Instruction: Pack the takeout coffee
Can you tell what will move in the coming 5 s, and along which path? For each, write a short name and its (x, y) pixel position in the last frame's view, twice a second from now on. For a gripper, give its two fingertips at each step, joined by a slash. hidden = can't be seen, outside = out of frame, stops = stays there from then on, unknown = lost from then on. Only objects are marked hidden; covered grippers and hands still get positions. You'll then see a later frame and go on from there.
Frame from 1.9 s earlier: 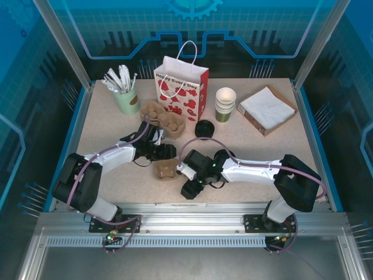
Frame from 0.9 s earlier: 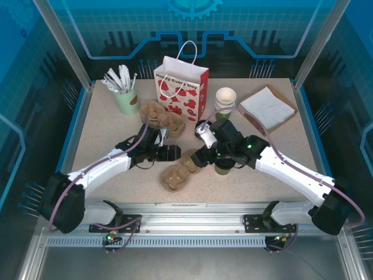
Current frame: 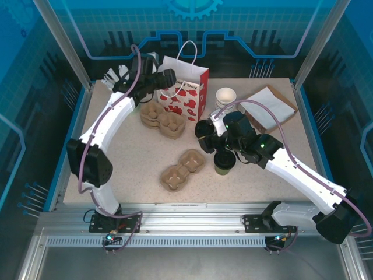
red and white paper bag: (182, 89) (182, 89) (181, 89) (184, 87) (185, 74) (178, 71) (161, 107) (144, 142) (148, 146) (157, 141) (164, 137)
robot's left gripper: (155, 80)/(171, 76) (158, 76)/(170, 73) (162, 77)/(168, 75) (164, 75)/(166, 75) (164, 58)/(164, 58) (158, 42)/(158, 42) (135, 94)/(135, 94) (132, 125)/(133, 125) (146, 126)/(146, 126) (156, 115)/(156, 115) (159, 106)/(159, 106)
robot's right gripper: (202, 139)/(218, 128) (203, 142)/(219, 132) (203, 143)/(218, 133) (203, 144)/(218, 134) (202, 144)/(217, 134) (211, 142)/(227, 131) (223, 151)/(240, 140) (216, 154)/(231, 143) stops

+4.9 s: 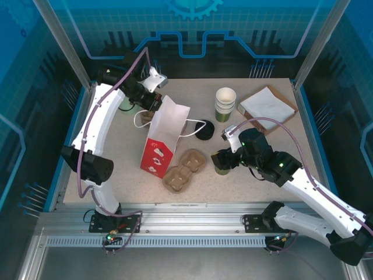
robot's left gripper: (159, 107)/(159, 107) (157, 104)/(158, 105) (146, 96)/(156, 100) (159, 139)/(170, 146) (186, 173)/(195, 182) (182, 171)/(191, 176) stops
robot's right gripper: (214, 154)/(230, 143) (213, 155)/(229, 144) (212, 155)/(228, 145) (219, 144)/(235, 137) (225, 140)/(243, 135) (226, 143)/(243, 138) (226, 144)/(243, 139) (225, 145)/(242, 140) (224, 145)/(240, 140) stops

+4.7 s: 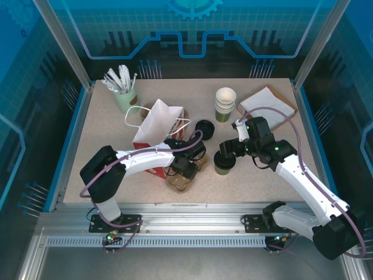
brown pulp cup carrier: (186, 170) (186, 169) (187, 169) (188, 169) (193, 165) (205, 155) (216, 140) (175, 97) (152, 104) (153, 106) (153, 107)
robot's left gripper: (182, 170)/(191, 174) (182, 168)/(191, 173) (184, 168)/(192, 173) (185, 168)/(191, 172) (189, 166)/(195, 169) (204, 156)/(209, 160) (213, 139)/(218, 144) (170, 99)/(177, 103) (147, 104)/(154, 106) (149, 107)/(156, 109) (151, 107)/(157, 109)
robot's right gripper: (223, 146)/(239, 141) (222, 147)/(239, 142) (222, 147)/(239, 142) (222, 147)/(239, 142) (225, 138)/(242, 133) (239, 122)/(259, 118) (266, 113)/(290, 113) (234, 120)/(251, 116) (192, 111)/(205, 106) (171, 106)/(181, 99) (169, 109)/(175, 103)

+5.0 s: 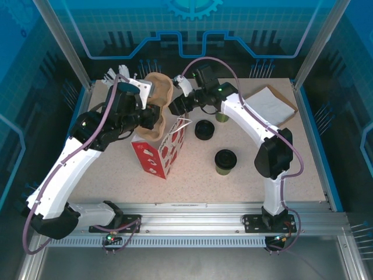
brown pulp cup carrier: (153, 107) (157, 110) (160, 112) (159, 113) (157, 117) (156, 118) (153, 117) (152, 117) (151, 118) (150, 117) (148, 116)
robot's left gripper: (151, 107)/(157, 109) (154, 110)/(160, 111) (157, 113)/(163, 115) (156, 114)/(161, 115) (154, 116)/(159, 118) (153, 118)/(159, 119) (149, 117)/(154, 118) (148, 117)/(154, 118) (147, 118)/(152, 119) stops

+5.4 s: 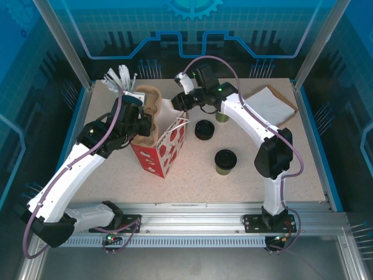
brown pulp cup carrier: (146, 116) (146, 117) (149, 120) (155, 124) (155, 126) (156, 127) stops
robot's left gripper: (142, 117)/(147, 118) (142, 118)/(147, 119) (146, 122)/(151, 122) (150, 126)/(154, 127) (151, 127)/(156, 128) (153, 128)/(157, 129) stops
robot's right gripper: (172, 105)/(174, 103) (172, 105)/(174, 103) (172, 105)/(174, 103) (172, 105)/(174, 103) (172, 105)/(176, 103) (174, 103)/(179, 101) (177, 99)/(182, 97) (178, 100)/(183, 98) (178, 107)/(184, 103) (178, 109)/(183, 106) (179, 106)/(182, 104)

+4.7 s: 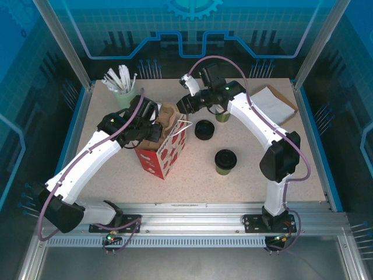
brown pulp cup carrier: (157, 129) (157, 129) (159, 134) (159, 135) (159, 138) (158, 141) (158, 144) (157, 147) (160, 149) stops
robot's left gripper: (154, 130)/(158, 131) (154, 131)/(158, 132) (156, 134)/(160, 135) (156, 136)/(160, 137) (157, 139)/(161, 140) (158, 140)/(162, 142) (157, 144)/(162, 145) (158, 149)/(162, 150) (159, 154)/(164, 155) (160, 153)/(168, 155) (157, 141)/(170, 144)
robot's right gripper: (177, 108)/(181, 106) (178, 105)/(181, 104) (176, 106)/(178, 104) (175, 106)/(180, 104) (178, 100)/(189, 94) (187, 104)/(200, 99) (189, 109)/(201, 103) (191, 111)/(203, 106) (191, 111)/(204, 106) (192, 113)/(205, 108) (196, 115)/(209, 110)

